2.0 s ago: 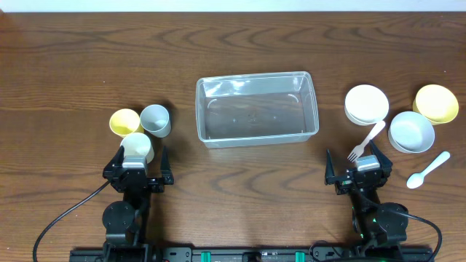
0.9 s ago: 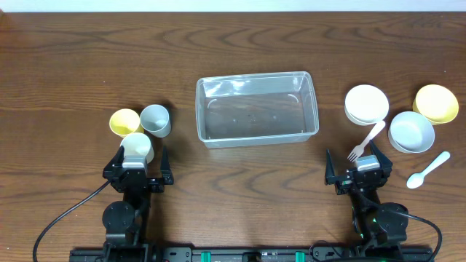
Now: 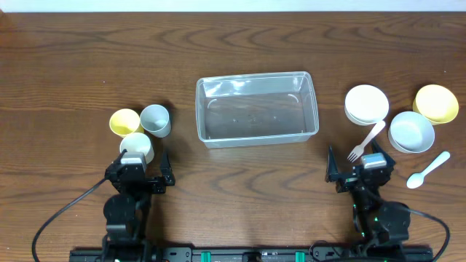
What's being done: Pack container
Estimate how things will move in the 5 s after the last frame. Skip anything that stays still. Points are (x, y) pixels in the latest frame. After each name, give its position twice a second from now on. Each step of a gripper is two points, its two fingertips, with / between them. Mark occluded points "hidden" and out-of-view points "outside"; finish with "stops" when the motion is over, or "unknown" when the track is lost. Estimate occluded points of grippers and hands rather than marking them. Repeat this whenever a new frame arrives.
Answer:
gray cup: (156, 121) (156, 121) (156, 121) (156, 121) (156, 121) (177, 114) (198, 107) (216, 104) (213, 108) stops
robot's left gripper: (127, 151)/(165, 149) (115, 123)/(157, 120) (133, 110)/(171, 107) (155, 119)/(188, 116) (165, 123)/(170, 122) (170, 115)/(171, 115) (214, 82)/(215, 82) (225, 105)/(225, 105) (221, 107)/(231, 112) (190, 71)/(218, 83) (109, 104)/(138, 97)
robot's right gripper: (330, 146)/(371, 140) (336, 110)/(378, 104) (326, 104)/(365, 99) (324, 110)/(362, 106) (324, 112)/(363, 109) stops

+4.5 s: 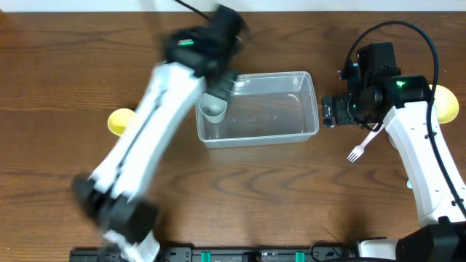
yellow cup: (125, 124) (125, 124) (126, 124) (129, 118) (142, 89) hidden (246, 101) (244, 101) (241, 101) (238, 101) (237, 101)
robot's left gripper: (190, 71)/(218, 83) (109, 104)/(138, 97) (130, 124)/(151, 118) (141, 121)/(141, 121) (142, 103)/(143, 102) (237, 78)/(238, 78) (255, 104)/(255, 105) (249, 106)/(250, 106) (248, 104)/(249, 105) (247, 108)/(247, 109) (240, 107)/(252, 115)

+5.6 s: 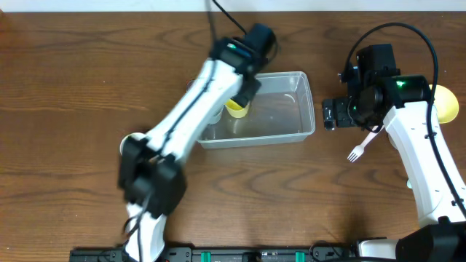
white cup: (137, 148) (137, 148) (137, 148) (137, 148) (137, 143) (137, 139) (157, 135) (183, 130) (209, 126) (210, 129) (210, 132)
robot's left gripper: (220, 81)/(238, 93) (112, 90)/(141, 88) (138, 142)/(161, 136) (147, 153)/(165, 148) (151, 152)/(154, 151) (150, 147)/(150, 147) (197, 112)/(197, 112) (220, 125)/(220, 125) (223, 128)/(223, 128) (222, 134)/(223, 134) (214, 136)/(226, 139)

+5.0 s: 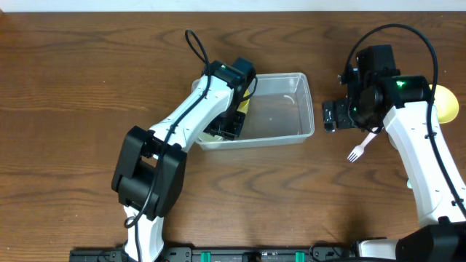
white bowl: hidden hidden (366, 105) (366, 105) (367, 101) (369, 96) (343, 85) (296, 92) (286, 97) (285, 101) (284, 105)
robot's left gripper: (215, 135)/(226, 139) (173, 90)/(197, 95) (111, 93)/(137, 87) (126, 106)/(149, 101) stops
robot's right gripper: (326, 121)/(364, 118) (323, 117)/(362, 114) (353, 72)/(396, 73) (333, 104)/(363, 105) (344, 107)/(348, 107) (348, 104)/(348, 104) (316, 55)/(316, 55) (265, 98)/(265, 98) (269, 106)/(271, 105) (266, 107)/(273, 103) (264, 92)/(283, 84)

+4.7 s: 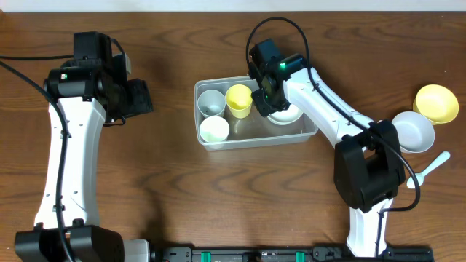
gray bowl: (411, 132) hidden (411, 132) (411, 132) (411, 132) (410, 141) (402, 132) (364, 73) (285, 98) (284, 103) (284, 103)
robot's right gripper: (263, 108)/(276, 102) (315, 51)/(345, 49) (390, 100)/(417, 116) (379, 123)/(402, 138) (384, 125)/(399, 135) (388, 131)/(393, 134) (391, 132)/(391, 132) (332, 70)/(332, 70) (269, 100)/(269, 100) (263, 109)/(278, 99) (272, 103)/(287, 95)

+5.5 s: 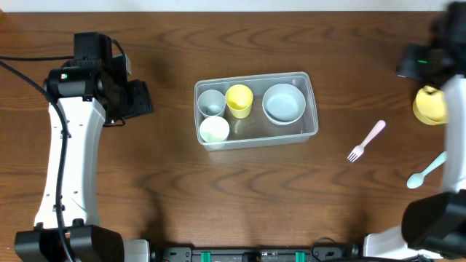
yellow bowl: (435, 105) (435, 105) (435, 105) (436, 110) (436, 116) (389, 78) (326, 61) (287, 92) (285, 102) stops
robot's right gripper: (410, 66)/(438, 77) (415, 98)/(440, 111) (409, 101)/(430, 112) (414, 105)/(421, 109) (418, 107)/(418, 107) (392, 78)/(392, 78) (291, 68)/(291, 68) (273, 101)/(273, 101) (265, 103)/(279, 96) (324, 57)/(354, 64) (360, 109)/(388, 133)

